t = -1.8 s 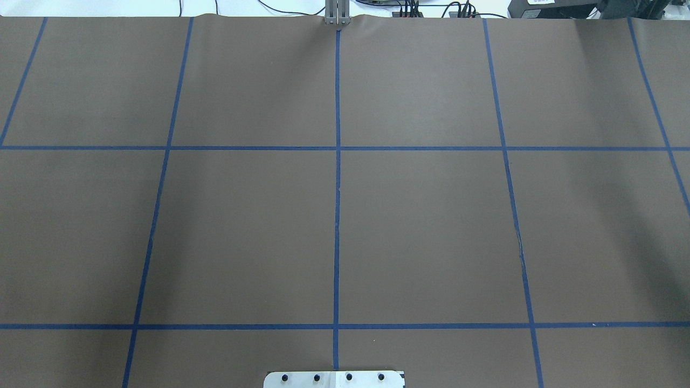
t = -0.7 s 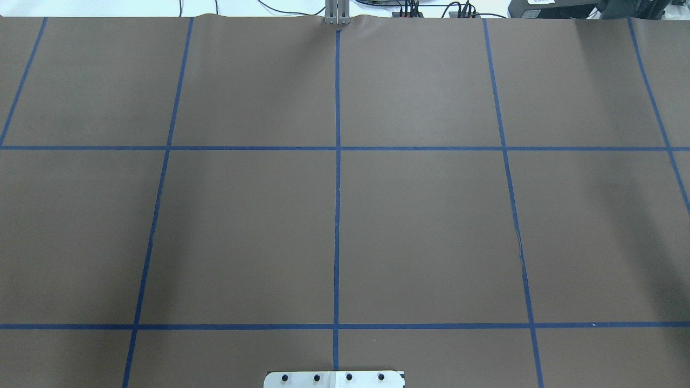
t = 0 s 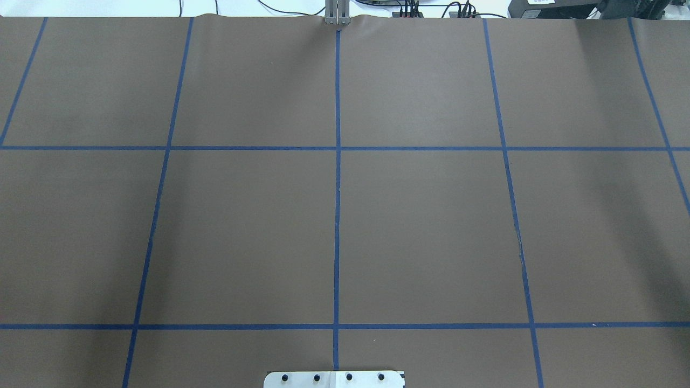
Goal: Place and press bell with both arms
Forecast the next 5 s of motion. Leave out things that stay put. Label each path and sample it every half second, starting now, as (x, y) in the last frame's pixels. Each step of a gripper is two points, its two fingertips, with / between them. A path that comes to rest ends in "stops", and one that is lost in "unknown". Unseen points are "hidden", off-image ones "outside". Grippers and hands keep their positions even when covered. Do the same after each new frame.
robot's right gripper: outside outside outside outside outside outside (687, 166)/outside stops

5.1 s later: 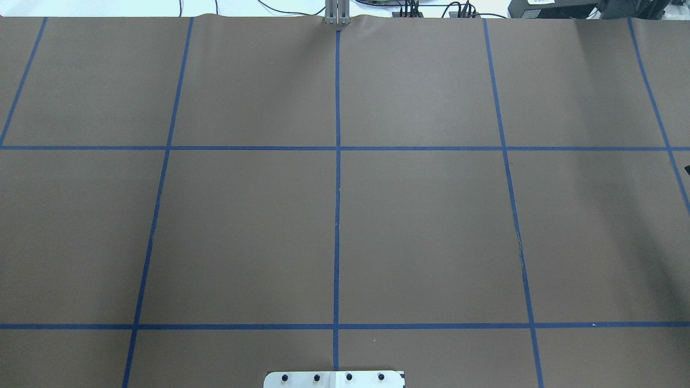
robot's left gripper: outside outside outside outside outside outside outside outside outside outside (26, 219)/(56, 213)

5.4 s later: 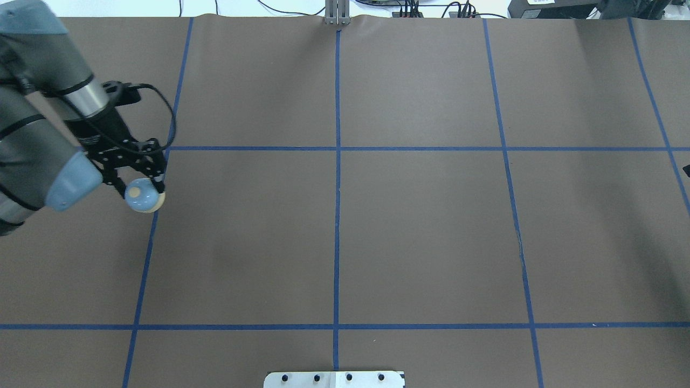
light blue call bell: (144, 195) (248, 201) (323, 206) (333, 208) stops
robot's left gripper: (133, 195)/(164, 190) (261, 194)/(291, 191) (311, 207)/(339, 204) (319, 208)/(347, 205) (319, 208)/(353, 205) (316, 187)/(356, 181) (271, 157)/(312, 150) (168, 144)/(207, 142) (83, 139)/(120, 142) (72, 140)/(110, 143) (71, 140)/(109, 144)
robot's right gripper: (683, 171)/outside (679, 168)/outside (676, 168)/outside (675, 168)/outside (672, 169)/outside (661, 160)/outside (574, 136)/(609, 128) (447, 147)/(488, 147) (373, 186)/(396, 188) (349, 197)/(349, 197) (340, 195)/(340, 195)

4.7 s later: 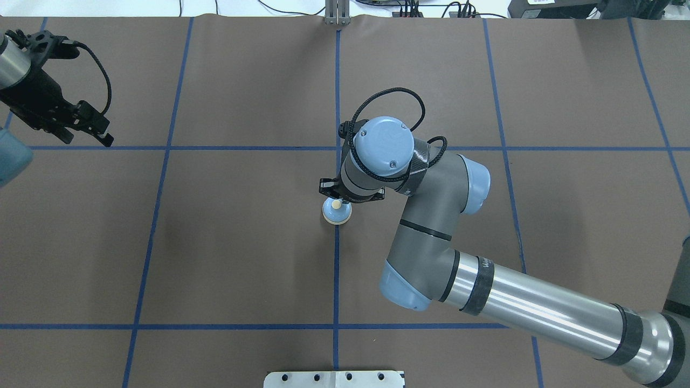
robot's left gripper: (72, 140)/(109, 143) (71, 140)/(109, 144) (71, 140)/(108, 144) (71, 140)/(109, 143) (41, 131)/(79, 135) outside outside outside outside outside outside
robot's right gripper: (345, 196)/(345, 196) (340, 196)/(340, 196) (338, 198)/(338, 198) (359, 183)/(359, 183) (474, 156)/(474, 156) (627, 141)/(648, 139) outside outside outside outside outside

